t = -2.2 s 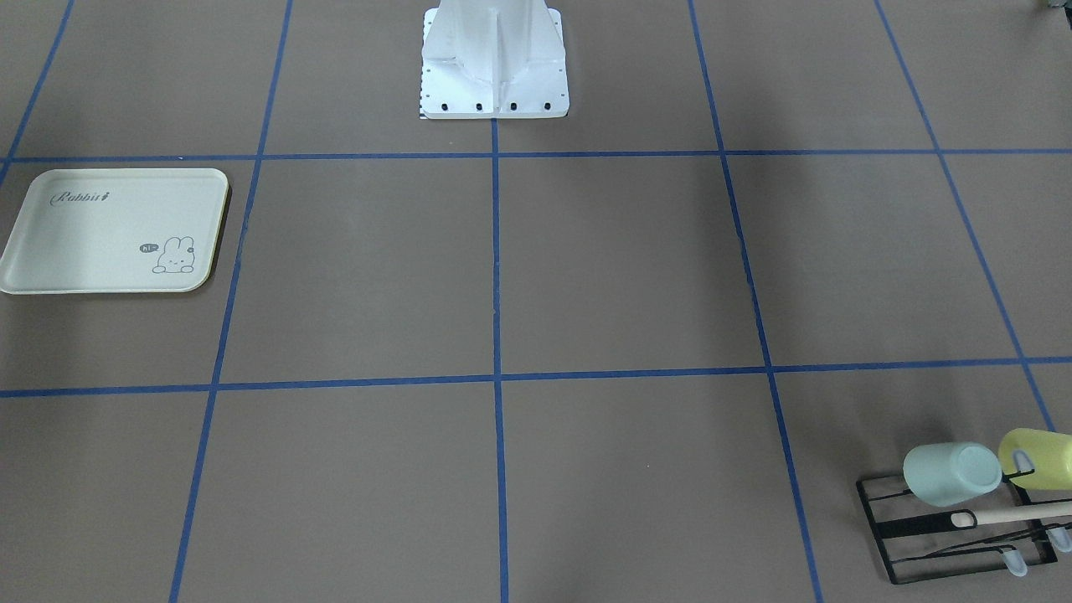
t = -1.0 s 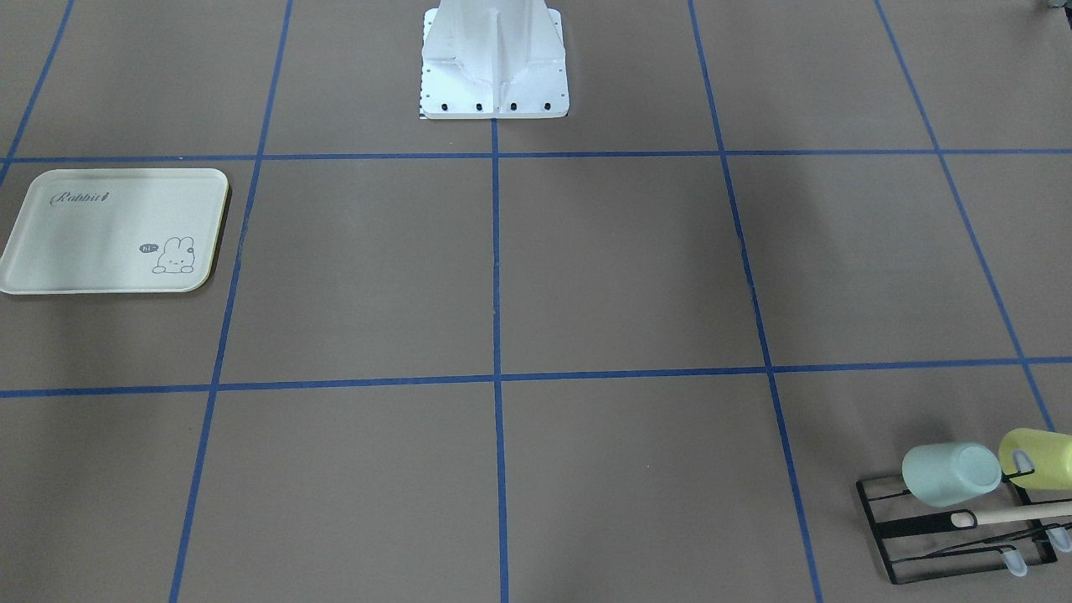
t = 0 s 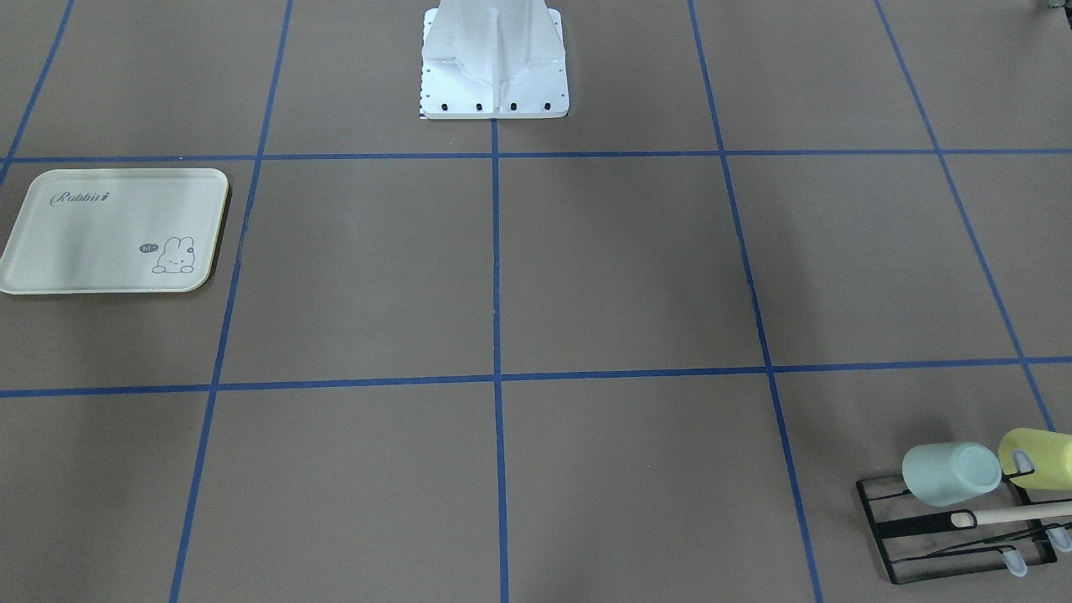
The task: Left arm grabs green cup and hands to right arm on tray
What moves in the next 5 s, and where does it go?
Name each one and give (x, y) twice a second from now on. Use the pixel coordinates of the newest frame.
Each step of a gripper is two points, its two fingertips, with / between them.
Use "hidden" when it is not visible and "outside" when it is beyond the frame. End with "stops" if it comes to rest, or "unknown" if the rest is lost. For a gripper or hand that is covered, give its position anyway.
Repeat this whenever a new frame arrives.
robot's left gripper: outside outside/(1020, 467) (1041, 499)/(956, 500) (1020, 498)/(935, 497) (1028, 494)/(944, 489) (1017, 479)/(936, 472) (1014, 472)/(936, 466) stops

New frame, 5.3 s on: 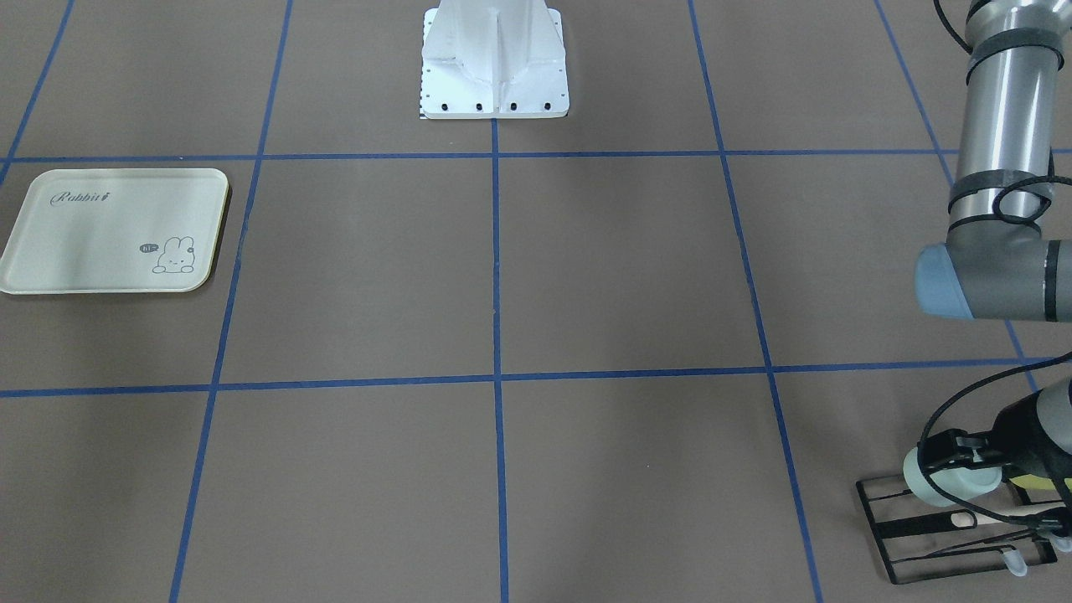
pale green cup: (951, 472) (951, 472) (950, 472) (949, 472) (948, 473) (949, 473) (949, 474) (956, 474) (970, 475) (984, 476) (985, 463)
robot's left gripper: (1005, 469)/(928, 464) (1003, 468)/(926, 462) (997, 467)/(923, 462) (991, 468)/(927, 463) (992, 468)/(927, 463) (996, 470)/(931, 464) (999, 470)/(934, 465) (994, 471)/(941, 467) (1003, 474)/(948, 470) (1025, 475)/(970, 470) (1066, 460)/(1007, 456)

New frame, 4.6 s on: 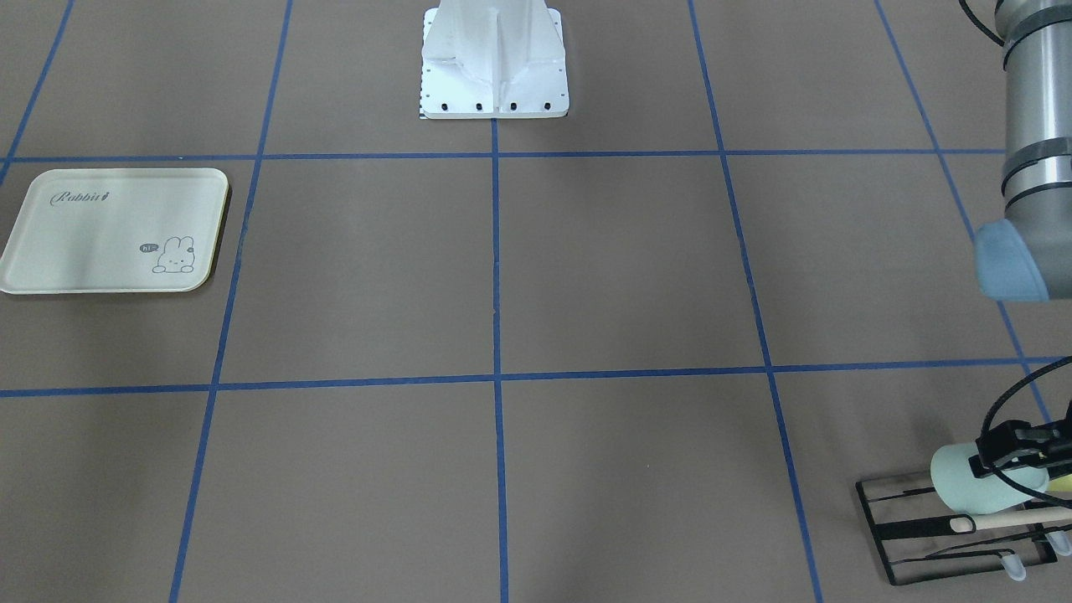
pale green cup: (988, 476) (983, 457) (979, 439) (941, 399) (877, 341) (812, 283) (737, 203) (660, 113) (613, 69) (574, 37) (559, 40)
robot's left gripper: (1033, 473)/(977, 468) outside/(1021, 452) (1063, 431)/(1004, 428) (970, 400)/(918, 400) (908, 366)/(872, 366) (837, 288)/(818, 282) (771, 204)/(761, 188) (687, 115)/(675, 91) (624, 60)/(621, 33) (599, 60)/(597, 37) (579, 61)/(573, 42)
robot's right gripper: outside outside outside (78, 308)/(6, 323) (147, 291)/(89, 307) (193, 245)/(149, 271) (226, 166)/(203, 207) (260, 84)/(255, 144) outside/(339, 73) outside/(385, 29) outside/(427, 34)

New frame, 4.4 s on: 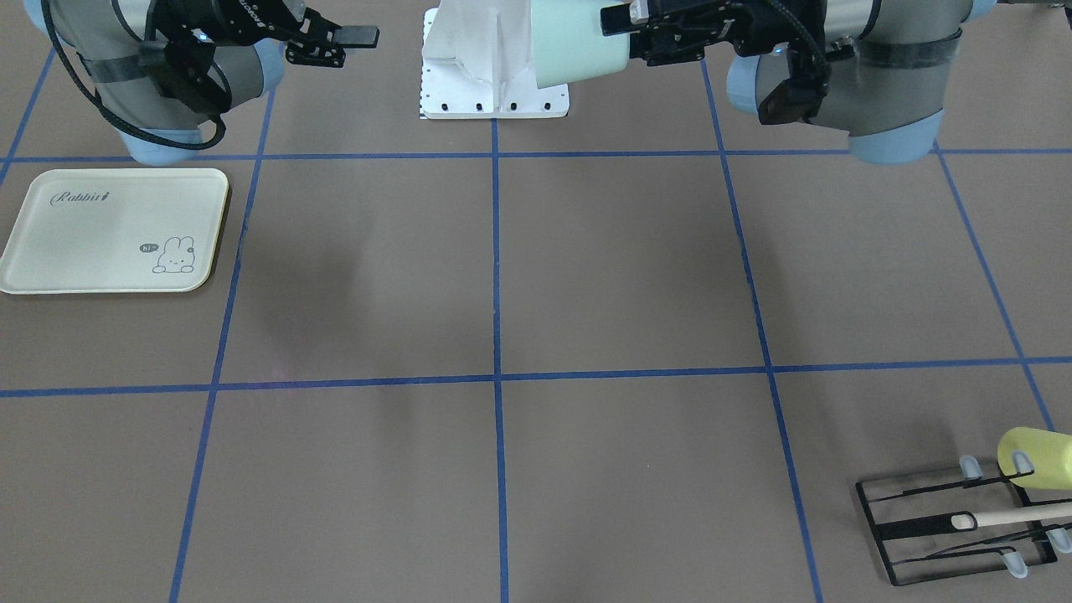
pale green cup: (578, 37) (563, 39) (548, 42) (537, 42) (536, 36) (534, 30) stops
robot's left gripper: (603, 56)/(602, 31) (583, 62)/(578, 42) (573, 60)/(567, 42) (568, 58)/(561, 40) (567, 55)/(560, 38) (564, 48)/(557, 30) (564, 41)/(557, 21) stops
robot's right gripper: outside/(378, 34) outside/(413, 31) outside/(464, 31) outside/(496, 34) outside/(514, 36) outside/(518, 35) outside/(518, 31) outside/(518, 31) outside/(521, 25) stops

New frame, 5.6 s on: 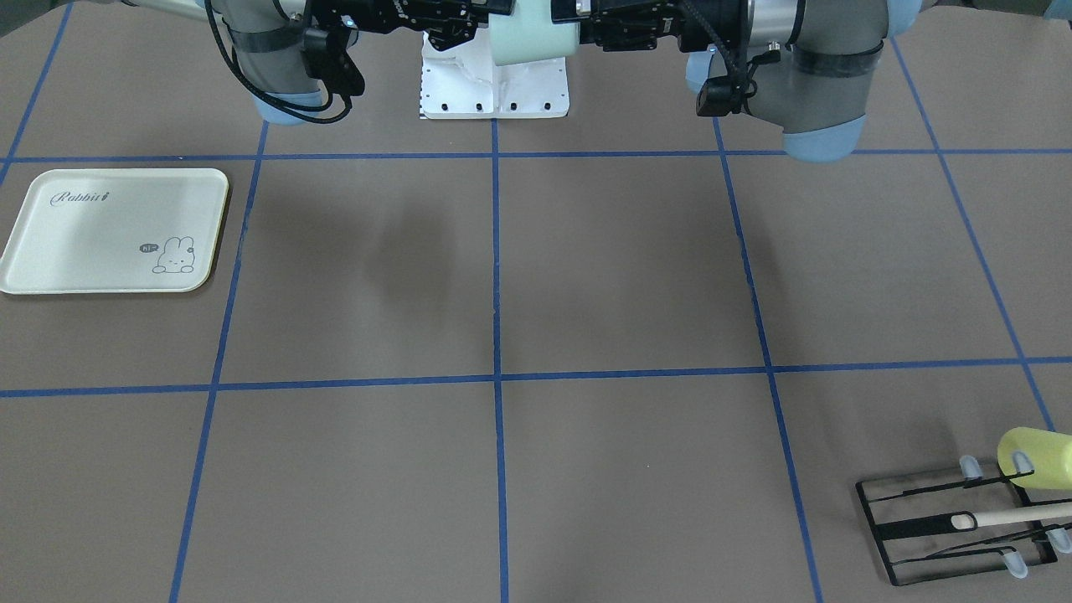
pale green cup: (533, 22) (502, 68) (471, 114) (409, 171) (262, 257) (150, 306) (101, 286) (52, 266) (30, 252) (24, 243) (44, 231)
robot's left gripper: (563, 40)/(555, 19) (572, 53)/(562, 10) (575, 57)/(564, 12) (589, 87)/(576, 41) (653, 162)/(631, 114) (787, 227)/(752, 183) (956, 268)/(898, 237) (1070, 264)/(1000, 243) outside/(1068, 222) outside outside
robot's right gripper: (517, 5)/(519, 14) (515, 11)/(516, 15) (495, 46)/(495, 48) (403, 157)/(402, 159) (285, 250)/(283, 252) (130, 307)/(128, 308) (42, 311)/(39, 311) (43, 266)/(40, 266) (47, 236)/(44, 236) (43, 230)/(40, 230) (59, 220)/(56, 221)

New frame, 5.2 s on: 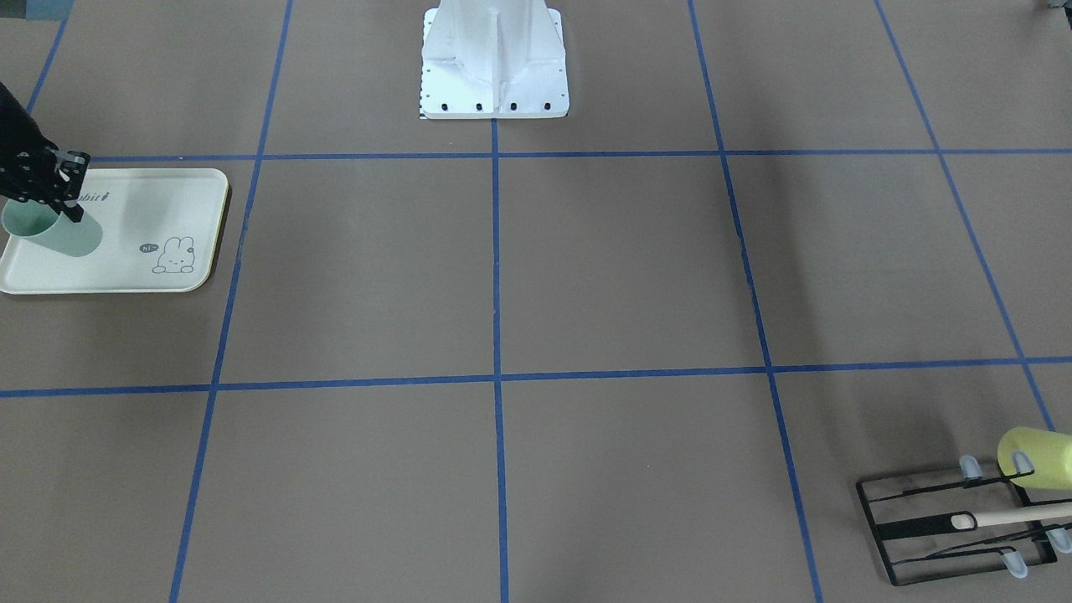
pale green cup: (52, 226) (71, 215) (90, 205) (100, 203) (109, 204) stops
robot's right gripper: (78, 217)/(75, 217) (120, 213)/(117, 213) (116, 200)/(113, 200) (129, 202)/(127, 202) (151, 203)/(118, 204) (146, 203)/(79, 204) (67, 215)/outside outside outside outside outside

